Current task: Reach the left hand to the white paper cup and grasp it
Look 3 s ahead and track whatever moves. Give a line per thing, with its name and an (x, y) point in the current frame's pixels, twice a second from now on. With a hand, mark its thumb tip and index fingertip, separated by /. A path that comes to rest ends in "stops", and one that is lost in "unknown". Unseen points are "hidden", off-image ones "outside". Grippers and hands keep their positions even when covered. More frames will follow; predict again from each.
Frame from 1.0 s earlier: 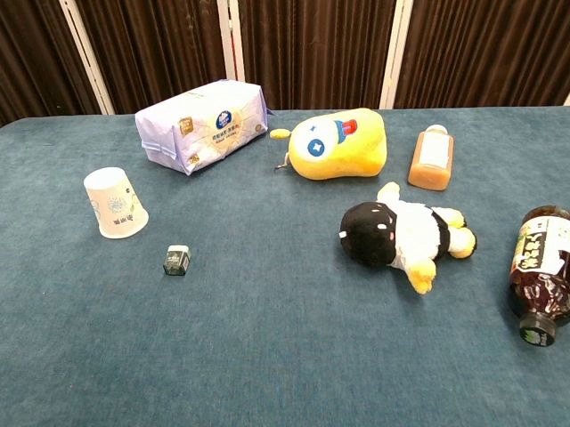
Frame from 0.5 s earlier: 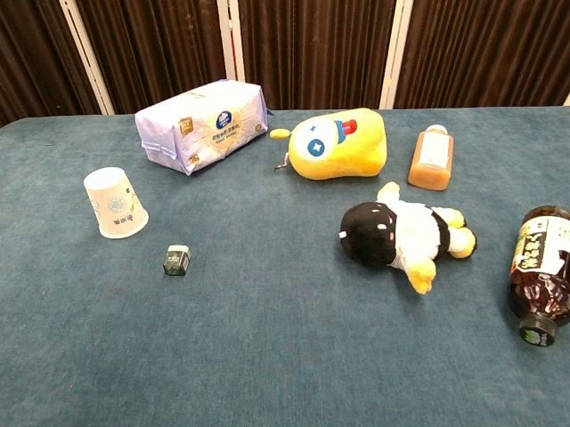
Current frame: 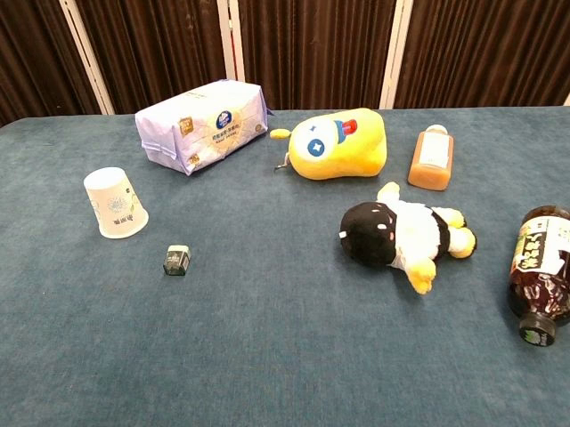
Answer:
white paper cup: (116, 203) (116, 203) (114, 204) (110, 208) (127, 203) (168, 224) (184, 238)
left robot hand: outside (52, 192)/(75, 112) (112, 200)/(128, 149) (112, 201)/(119, 163) (128, 193)/(136, 158) (169, 214)/(179, 175) (176, 233)/(195, 177)

